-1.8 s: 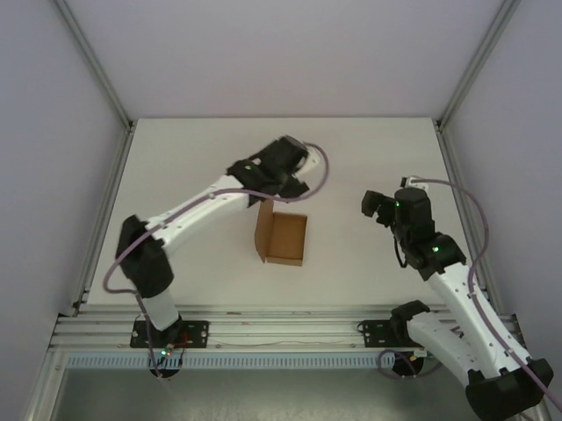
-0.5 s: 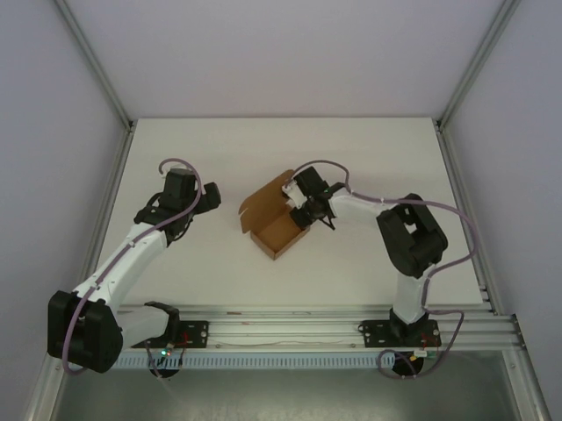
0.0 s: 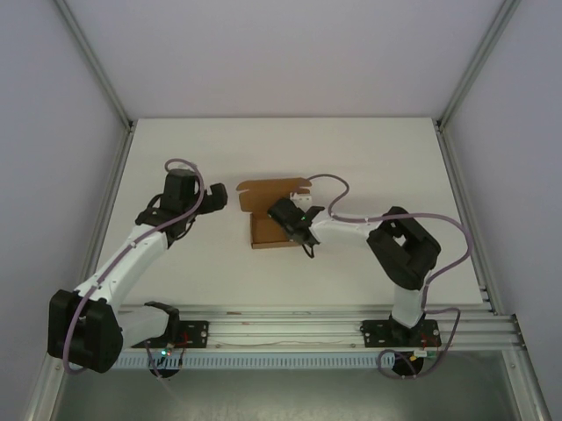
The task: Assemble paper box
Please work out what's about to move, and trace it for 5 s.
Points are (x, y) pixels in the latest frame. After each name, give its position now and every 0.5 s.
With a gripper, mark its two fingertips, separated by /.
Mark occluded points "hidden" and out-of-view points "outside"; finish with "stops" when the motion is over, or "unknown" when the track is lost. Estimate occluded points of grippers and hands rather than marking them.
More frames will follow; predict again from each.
brown cardboard box: (276, 216) (276, 215) (277, 214) (277, 214) (272, 194) (281, 190) (280, 192) (280, 199) (277, 206) stops
robot's left gripper: (191, 194)/(221, 189) (224, 190)/(248, 203) (240, 186)/(254, 202) (248, 197)/(249, 197) (248, 175)/(249, 175) (258, 173)/(259, 173) (259, 180)/(259, 180) (249, 193)/(269, 192) (228, 177)/(259, 171) (240, 199)/(260, 194) (244, 205)/(261, 201)
robot's right gripper: (294, 228)/(300, 227) (283, 203)/(312, 190) (290, 188)/(304, 171) (296, 192)/(300, 187) (296, 178)/(296, 178) (296, 173)/(296, 173) (295, 183)/(296, 183) (299, 195)/(300, 195) (296, 198)/(297, 197) (291, 205)/(293, 205) (290, 227)/(304, 219)

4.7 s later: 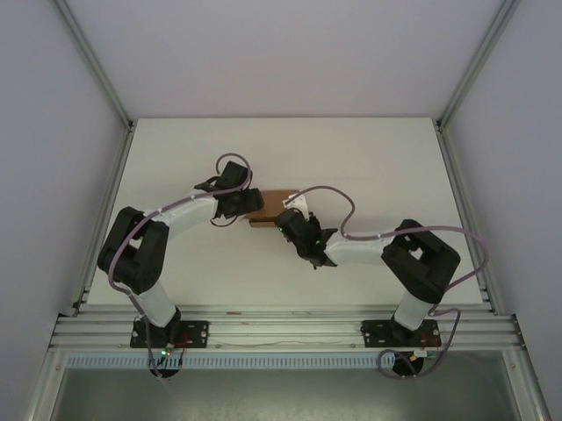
brown cardboard box: (275, 208) (276, 207) (278, 206) (277, 205) (275, 204) (275, 200) (289, 194) (291, 196) (292, 197) (293, 203) (294, 211)
robot's left gripper: (241, 205)/(260, 200) (247, 205)/(264, 201) (257, 202)/(267, 200) (257, 203)/(260, 201) (254, 203)/(256, 202) (249, 203)/(260, 197) (269, 180)/(290, 204) (277, 186)/(285, 218) (276, 186)/(280, 208) (276, 190)/(279, 203) (277, 205)/(277, 219)
robot's right gripper: (290, 216)/(294, 214) (295, 231)/(311, 221) (304, 220)/(333, 211) (296, 196)/(320, 199) (281, 198)/(298, 203) (277, 194)/(284, 198) (297, 186)/(302, 195) (295, 190)/(300, 201) (297, 190)/(302, 202) (299, 183)/(310, 211) (349, 172)/(378, 179)

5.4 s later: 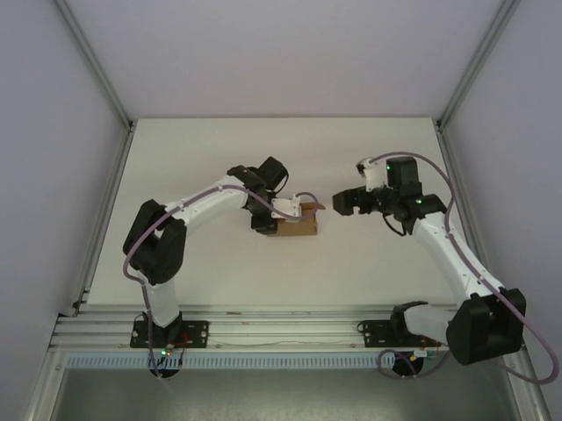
robot's left gripper: (276, 216)/(275, 229) (278, 216)/(277, 228) (278, 216)/(277, 228) (279, 216)/(278, 228) (280, 214)/(279, 226) (282, 212)/(281, 225) (282, 210)/(282, 224) (284, 197)/(286, 227) (259, 187)/(270, 206) (266, 199)/(270, 204) (271, 204)/(271, 204)
robot's right gripper: (332, 201)/(353, 187) (314, 208)/(320, 198) (313, 206)/(315, 203) (316, 207)/(317, 205) (316, 204)/(316, 204) (317, 201)/(317, 201) (316, 201)/(317, 201) (318, 203)/(319, 203) stops

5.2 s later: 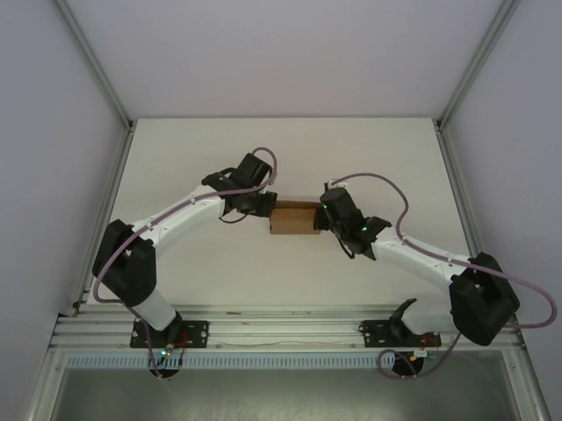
robot's left gripper: (272, 206)/(273, 206) (273, 206)/(273, 206) (273, 212)/(273, 212) (273, 212)/(273, 212) (273, 211)/(274, 211) (256, 213)/(276, 219) (252, 202)/(280, 206) (271, 213)/(277, 213) (272, 211)/(279, 210) (246, 170)/(276, 171) (181, 207)/(213, 199)
robot's right gripper: (318, 208)/(318, 208) (317, 208)/(318, 208) (317, 210)/(317, 210) (308, 213)/(326, 208) (314, 200)/(328, 199) (313, 207)/(322, 207) (313, 208)/(321, 208) (314, 211)/(319, 210) (315, 208)/(318, 207) (292, 187)/(319, 171) (295, 221)/(291, 189)

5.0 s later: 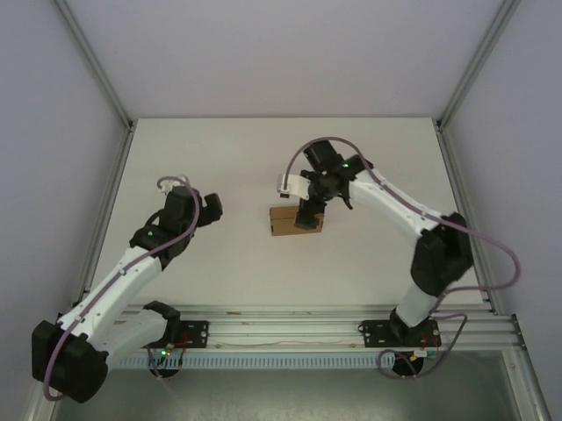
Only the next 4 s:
brown cardboard box: (297, 220) hidden hidden hidden (306, 203) stops
robot's left gripper: (181, 206)/(213, 198) (177, 215)/(210, 207) (176, 214)/(209, 206) (177, 211)/(209, 203) (179, 209)/(211, 200) (167, 192)/(201, 184) (161, 200)/(192, 194) (157, 199)/(188, 193) (159, 193)/(190, 187)
robot's right gripper: (295, 221)/(292, 189) (294, 230)/(288, 207) (300, 210)/(299, 198) (304, 203)/(302, 191) (307, 230)/(301, 201) (320, 194)/(343, 166) (371, 200)/(403, 198) (382, 193)/(412, 197) (380, 192)/(410, 195)

